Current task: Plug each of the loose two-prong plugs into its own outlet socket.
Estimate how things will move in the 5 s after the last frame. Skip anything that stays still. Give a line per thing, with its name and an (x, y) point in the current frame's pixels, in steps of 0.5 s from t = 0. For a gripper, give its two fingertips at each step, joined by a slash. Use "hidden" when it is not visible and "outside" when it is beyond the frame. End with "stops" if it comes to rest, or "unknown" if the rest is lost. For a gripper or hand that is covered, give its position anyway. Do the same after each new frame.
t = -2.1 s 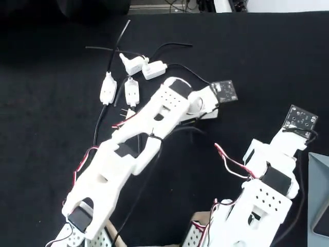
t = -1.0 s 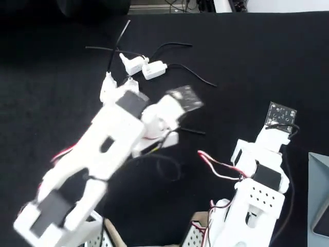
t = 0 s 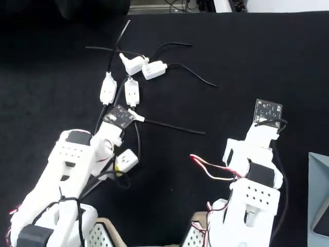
white outlet socket with black cord: (126, 161) (126, 161) (126, 161) (124, 161) hidden (115, 162) (113, 161) (114, 161) (116, 160) stops
left gripper: (109, 160)/(118, 171) (118, 158)/(130, 170) (121, 159)/(135, 171) (119, 156)/(131, 166) (115, 160)/(126, 170) (114, 164)/(138, 182) (99, 153)/(118, 161) (103, 155)/(123, 166) (108, 155)/(126, 167) (111, 155)/(128, 166) (108, 152)/(129, 163)
right gripper: (247, 150)/(256, 152) (247, 150)/(256, 152) (247, 150)/(256, 152) (247, 150)/(256, 152) (247, 150)/(256, 152) (246, 151)/(255, 153) (246, 151)/(255, 153) (242, 151)/(252, 153) (241, 151)/(250, 153) (236, 150)/(247, 151) (214, 142)/(229, 141)

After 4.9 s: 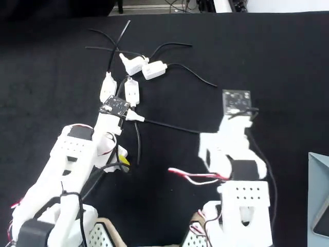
white two-prong plug with black cord: (135, 116) (135, 116) (135, 116) (138, 119) (152, 130) (167, 138) (187, 134) (207, 131) (196, 127) (190, 130) (188, 132)
left gripper: (109, 153)/(129, 165) (106, 147)/(129, 156) (103, 145)/(128, 153) (103, 145)/(123, 151) stops
right gripper: (220, 144)/(233, 144) (192, 133)/(209, 129) (181, 129)/(196, 122) (186, 127)/(193, 121) (194, 119)/(199, 116) (202, 112)/(205, 110) (208, 107)/(211, 105) (214, 101)/(217, 99) (191, 104)/(198, 99) (186, 121)/(196, 114) (183, 130)/(194, 124)

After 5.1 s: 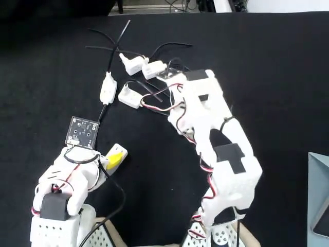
white two-prong plug with black cord: (188, 132) (187, 133) hidden hidden hidden hidden (180, 172) (180, 172) (180, 174) stops
right gripper: (182, 132)/(193, 126) (182, 131)/(190, 126) (192, 131)/(199, 126) (188, 156)/(195, 152) (183, 169)/(190, 164) (177, 168)/(183, 164) (175, 170)/(183, 167) (175, 171)/(184, 166) (175, 172)/(185, 167) (176, 172)/(185, 168) (177, 173)/(185, 169)

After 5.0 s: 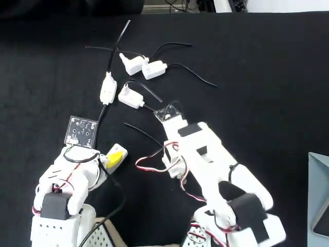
white two-prong plug with black cord: (181, 175) (170, 147) (145, 145) (132, 156) (135, 164) (131, 157) (124, 152) (119, 148) stops
left gripper: (103, 145)/(123, 151) (87, 138)/(118, 143) (87, 132)/(122, 136) (97, 132)/(130, 143) (105, 135)/(138, 155) (68, 127)/(104, 124) (55, 129)/(91, 121) (45, 131)/(80, 118) stops
right gripper: (177, 173)/(185, 169) (167, 151)/(175, 147) (144, 152)/(151, 147) (131, 163)/(137, 156) (132, 167)/(138, 161) (127, 161)/(134, 154) (121, 156)/(127, 150) (116, 152)/(122, 146) stops

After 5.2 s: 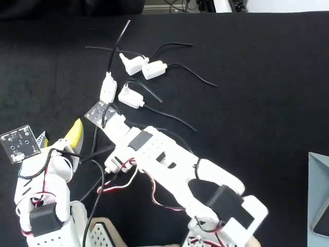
white outlet socket with black cord: (116, 160) (116, 160) (116, 160) (116, 161) hidden (107, 126) stops
white two-prong plug with black cord: (120, 149) (121, 150) (120, 152) (119, 152) hidden (110, 116) stops
left gripper: (45, 131)/(80, 118) (45, 131)/(81, 119) (31, 130)/(71, 117) (21, 130)/(64, 116) (17, 131)/(60, 116) (23, 131)/(66, 119) (39, 132)/(80, 125) (55, 133)/(94, 131) (74, 135)/(111, 137) (86, 140)/(120, 143) (87, 152)/(120, 158)
right gripper: (118, 154)/(124, 147) (124, 156)/(130, 149) (120, 169)/(125, 161) (115, 174)/(120, 167) (111, 153)/(117, 146) (117, 127)/(122, 120) (135, 131)/(141, 126) (153, 135)/(159, 131) (168, 141)/(173, 137) (177, 150)/(183, 147) (188, 162)/(195, 160)

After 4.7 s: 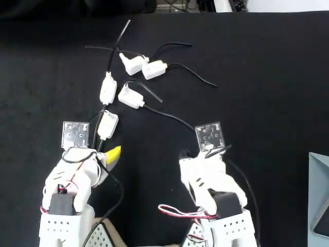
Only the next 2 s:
left gripper: (87, 143)/(121, 146) (86, 158)/(119, 166) (92, 160)/(125, 169) (96, 161)/(128, 171) (96, 161)/(128, 171)
right gripper: (181, 153)/(187, 151) (193, 168)/(200, 166) stops

